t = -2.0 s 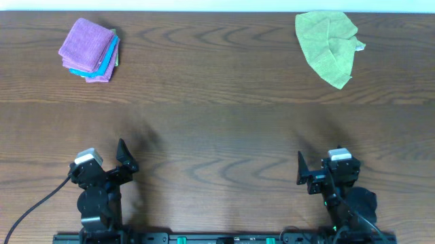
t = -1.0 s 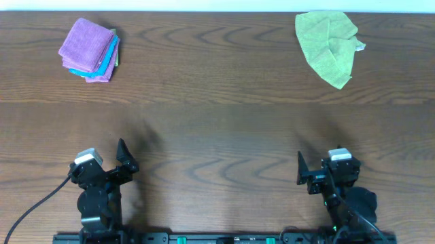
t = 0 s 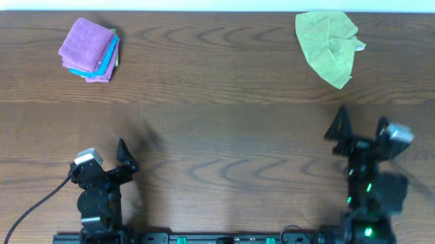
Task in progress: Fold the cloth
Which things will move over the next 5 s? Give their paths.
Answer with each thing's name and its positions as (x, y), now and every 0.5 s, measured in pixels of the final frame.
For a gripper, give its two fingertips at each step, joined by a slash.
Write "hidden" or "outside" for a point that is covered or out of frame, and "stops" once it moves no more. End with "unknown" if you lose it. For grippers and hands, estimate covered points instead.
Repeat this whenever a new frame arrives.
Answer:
green cloth: (328, 46) (328, 46) (328, 46) (328, 46) (328, 46) (328, 45) (315, 56) (279, 93) (246, 119) stops
robot's right gripper: (345, 102)/(382, 113) (342, 47)/(370, 62) (329, 68)/(348, 84) (335, 68)/(352, 82) (337, 74)/(345, 80) (332, 68)/(332, 68) (278, 70)/(278, 70) (227, 117)/(227, 117) (184, 153)/(199, 136) (238, 94)/(257, 91) (241, 97)/(259, 96)

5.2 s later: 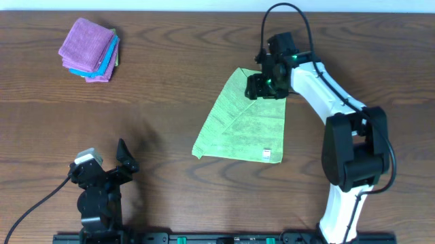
robot's left gripper: (89, 153)/(121, 140) (89, 153)/(121, 140) (89, 153)/(121, 140) (89, 153)/(121, 140) (89, 153)/(121, 140) (89, 153)/(121, 140) (106, 144)/(137, 138) (94, 125)/(129, 131) (151, 71)/(183, 82) (194, 39)/(223, 56) (203, 73)/(227, 89)
robot's right gripper: (247, 94)/(264, 94) (249, 95)/(260, 95) (251, 94)/(257, 94) (245, 94)/(245, 94) (180, 103)/(205, 92) (229, 79)/(256, 68) (301, 174)/(340, 159) (302, 194)/(340, 176) (306, 178)/(348, 162) (306, 165)/(349, 152) (310, 161)/(354, 150)

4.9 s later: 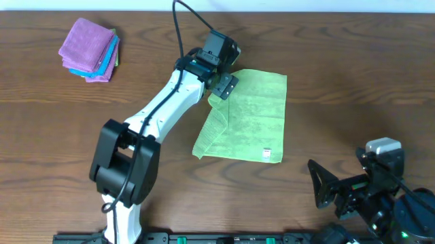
robot's left gripper: (204, 68)/(228, 85) (208, 80)/(232, 95) (210, 88)/(226, 99) (207, 86)/(218, 93) (210, 87)/(210, 88) (205, 89)/(214, 95) (206, 83)/(221, 93) (219, 88)/(230, 95) (218, 96)/(228, 103) (217, 95)/(222, 99) (211, 88)/(211, 89)

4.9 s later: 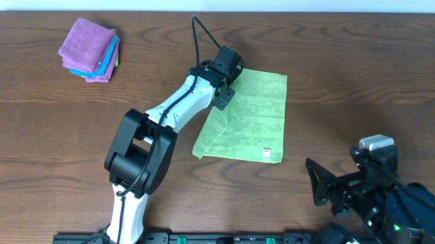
green cloth: (245, 118) (232, 113) stops
robot's left gripper: (215, 93)/(216, 93) (188, 71)/(196, 75) (173, 78)/(197, 92) (176, 56)/(207, 71) (175, 74)/(207, 85) (106, 108)/(144, 104) (131, 137)/(157, 127) (153, 143)/(172, 129) (165, 140)/(185, 128) (165, 139)/(185, 124) (171, 145)/(190, 131)
robot's right gripper: (307, 160)/(348, 150) (307, 163)/(344, 153) (293, 157)/(333, 147) (265, 126)/(304, 116) (289, 124)/(333, 121) (339, 139)/(383, 148) (310, 140)/(336, 149) (294, 131)/(310, 142) (282, 145)/(297, 158) (283, 144)/(297, 155) (273, 144)/(286, 154)

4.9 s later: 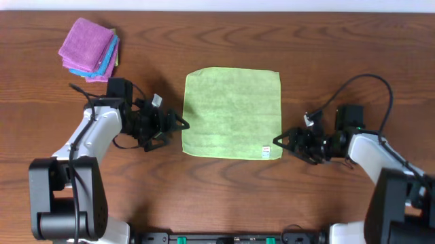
green cloth: (232, 113) (232, 113) (232, 113) (232, 113) (232, 111) (232, 101) (232, 93) (231, 87) (230, 83) stops
robot's left gripper: (170, 141)/(189, 127) (175, 149)/(192, 135) (184, 154)/(197, 141) (190, 145)/(191, 144) (191, 142)/(192, 142) (193, 106)/(193, 106) (190, 82)/(190, 81) (185, 53)/(185, 53) (186, 75)/(186, 75) (177, 82)/(185, 77) (183, 58)/(183, 58)
robot's right gripper: (274, 142)/(288, 152) (272, 147)/(282, 158) (273, 149)/(282, 158) (280, 156)/(280, 156) (277, 153)/(277, 153) (278, 122)/(278, 122) (279, 96)/(279, 96) (277, 72)/(277, 72) (278, 88)/(278, 88) (271, 84)/(287, 96) (279, 71)/(279, 71)

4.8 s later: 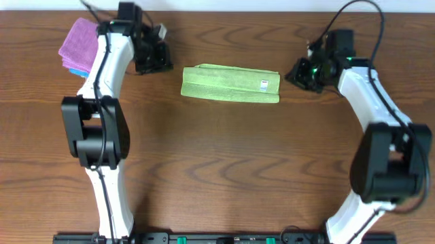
green cloth: (230, 83) (230, 83) (230, 83) (230, 84) (229, 84) (226, 86) (226, 86) (226, 86) (226, 87) (223, 86) (216, 86)
robot's left gripper: (172, 64)/(173, 64) (184, 67)/(185, 67) (191, 74)/(192, 74) (191, 76)/(192, 76) (186, 84)/(187, 84) stops
robot's right gripper: (287, 75)/(287, 75) (270, 80)/(270, 80) (273, 78)/(273, 78) (274, 81)/(274, 81) (274, 84)/(274, 84) (286, 66)/(286, 66) (274, 74)/(281, 85) (259, 77)/(267, 88) (256, 81)/(265, 90) (265, 90)/(265, 90) (243, 74)/(243, 74)

